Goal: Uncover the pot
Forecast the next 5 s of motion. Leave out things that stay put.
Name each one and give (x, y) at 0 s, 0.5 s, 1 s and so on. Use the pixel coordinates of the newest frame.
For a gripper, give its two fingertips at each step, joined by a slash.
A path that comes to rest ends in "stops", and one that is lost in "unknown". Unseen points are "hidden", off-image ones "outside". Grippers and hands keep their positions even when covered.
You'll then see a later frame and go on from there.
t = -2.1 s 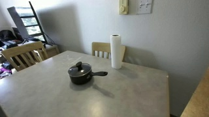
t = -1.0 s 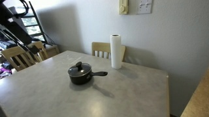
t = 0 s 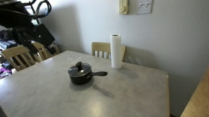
gripper: (54, 52)/(37, 53) (69, 45)/(50, 47) (70, 47)/(51, 50) (77, 56)/(59, 61) (72, 58)/(56, 61) (71, 62)/(57, 62) (73, 63)/(62, 61) (80, 63)/(70, 62) (81, 64)/(71, 63) (84, 66)/(74, 65) (84, 65)/(75, 64)

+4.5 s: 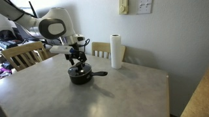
glass lid with black knob: (80, 69) (80, 69) (80, 69) (82, 69) (80, 65) (77, 62) (74, 60) (69, 61) (60, 61) (60, 66) (62, 68)
gripper: (84, 66)/(74, 65) (84, 65)/(75, 65) (84, 65)/(80, 65) (86, 65)/(82, 65) (84, 62)/(80, 61) (82, 56)/(78, 56) (79, 55)/(76, 55) (73, 56)/(69, 56) (63, 58)/(60, 57) (63, 64)/(61, 63) (66, 65)/(64, 64)

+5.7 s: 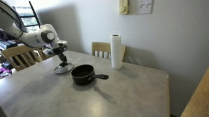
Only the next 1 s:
gripper: (67, 65)/(65, 64) (67, 64)/(64, 62) (66, 57)/(63, 56)

